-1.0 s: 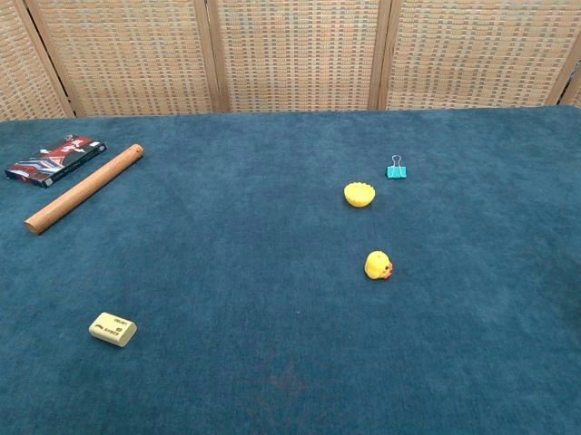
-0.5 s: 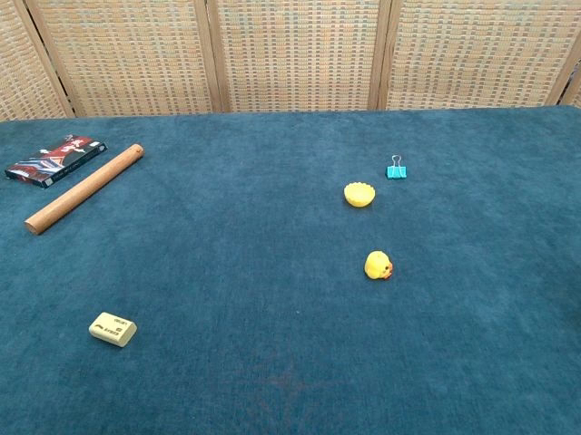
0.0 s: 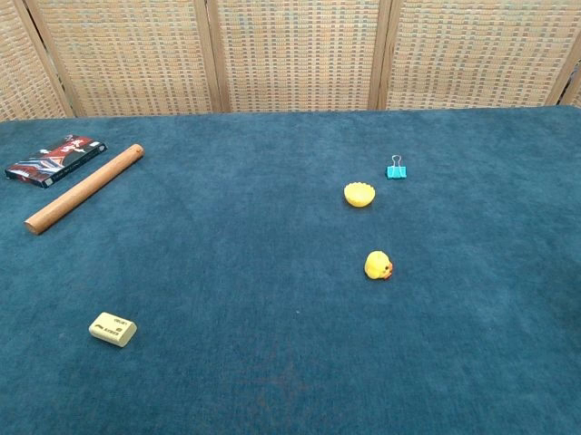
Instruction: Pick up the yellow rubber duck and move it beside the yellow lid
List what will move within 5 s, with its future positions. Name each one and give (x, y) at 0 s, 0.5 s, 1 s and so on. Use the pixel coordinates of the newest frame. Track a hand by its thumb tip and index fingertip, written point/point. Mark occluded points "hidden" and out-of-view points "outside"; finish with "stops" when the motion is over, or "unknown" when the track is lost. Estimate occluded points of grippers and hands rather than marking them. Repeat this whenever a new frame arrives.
yellow rubber duck: (379, 266) (379, 266) (379, 266) (379, 266) (379, 268) (380, 273) (375, 252) (360, 213) (355, 188) (363, 183) (360, 186)
five-fingered robot hand: outside (527, 232)/(486, 160) (415, 262)/(388, 214) (393, 276)/(370, 235) (393, 282)/(373, 244) (389, 288)/(374, 255) (382, 267)/(369, 237) (367, 227)/(355, 199) (362, 200)/(351, 176) (370, 194)/(360, 172) (377, 197)/(366, 172)

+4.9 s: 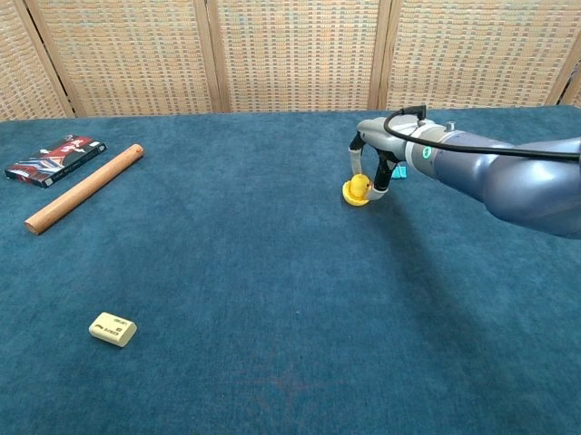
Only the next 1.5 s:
five-fingered robot hand: (367, 196)/(358, 175) (418, 202)/(398, 159) (468, 208)/(439, 144) (519, 215)/(479, 128)

